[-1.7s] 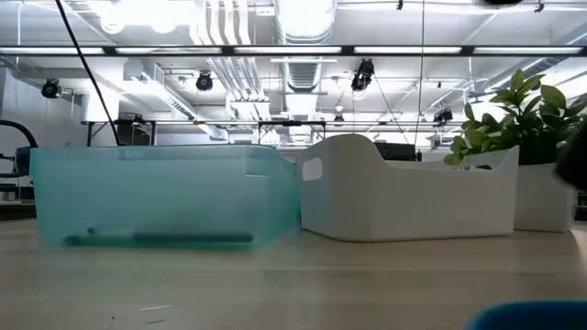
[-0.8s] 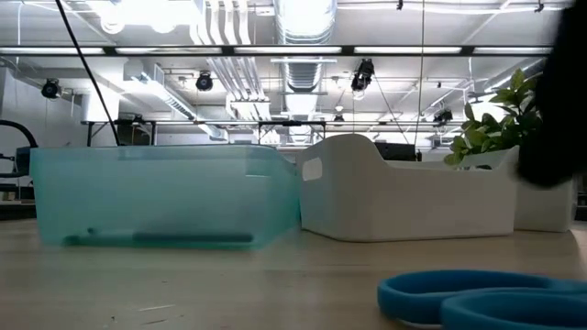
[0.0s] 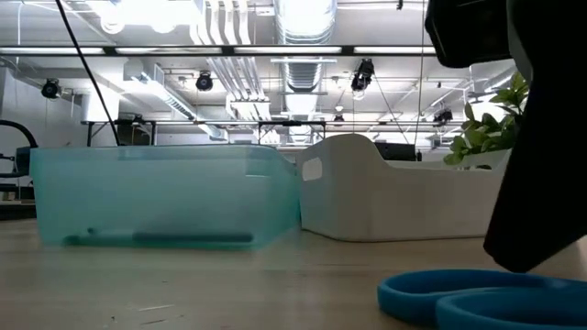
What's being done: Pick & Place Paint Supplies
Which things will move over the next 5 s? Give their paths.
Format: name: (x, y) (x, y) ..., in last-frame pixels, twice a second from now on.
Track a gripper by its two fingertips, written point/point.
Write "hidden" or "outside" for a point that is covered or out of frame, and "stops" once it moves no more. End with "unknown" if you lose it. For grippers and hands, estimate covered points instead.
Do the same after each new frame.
blue-handled scissors: (537, 307) (537, 307) (537, 307) (537, 307) (537, 304) (537, 299) (543, 291) (549, 283) (545, 282) (540, 282) (537, 282)
robot's right gripper: (512, 265)/(516, 272) (501, 276)/(507, 281) (518, 301)/(519, 303) (550, 327)/(542, 320) outside/(558, 327) (507, 313)/(504, 302) (489, 303)/(497, 294) (489, 281)/(498, 272) (546, 249)/(584, 254) outside (580, 166)/outside

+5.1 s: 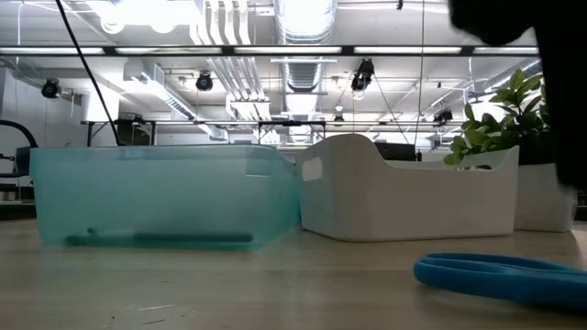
blue-handled scissors: (537, 282) (532, 285) (552, 301) hidden hidden hidden (325, 76) (367, 104) (393, 128) hidden hidden
robot's right gripper: (569, 186)/outside (514, 271)/(571, 262) outside outside (436, 61)/(437, 61) (208, 21)/(208, 21) (268, 63)/(268, 63) (341, 100)/(341, 101) (383, 117)/(384, 117) (372, 71)/(374, 87) outside

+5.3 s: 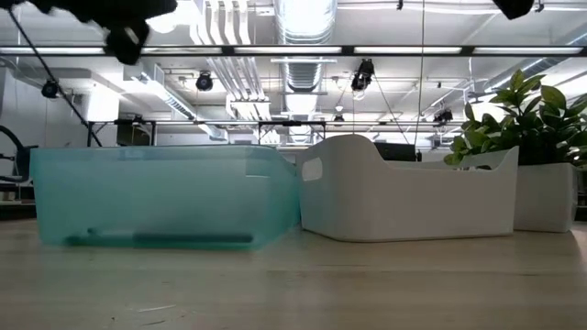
robot's left gripper: outside (157, 35)/(157, 34) (134, 77)/(134, 77) (135, 81)/(135, 81) (145, 90)/(143, 87) stops
robot's right gripper: outside outside outside outside outside/(430, 1) outside/(409, 9) outside/(458, 18) (496, 27)/(473, 46) (492, 57)/(469, 73) (492, 64)/(470, 76) (492, 64)/(470, 76)

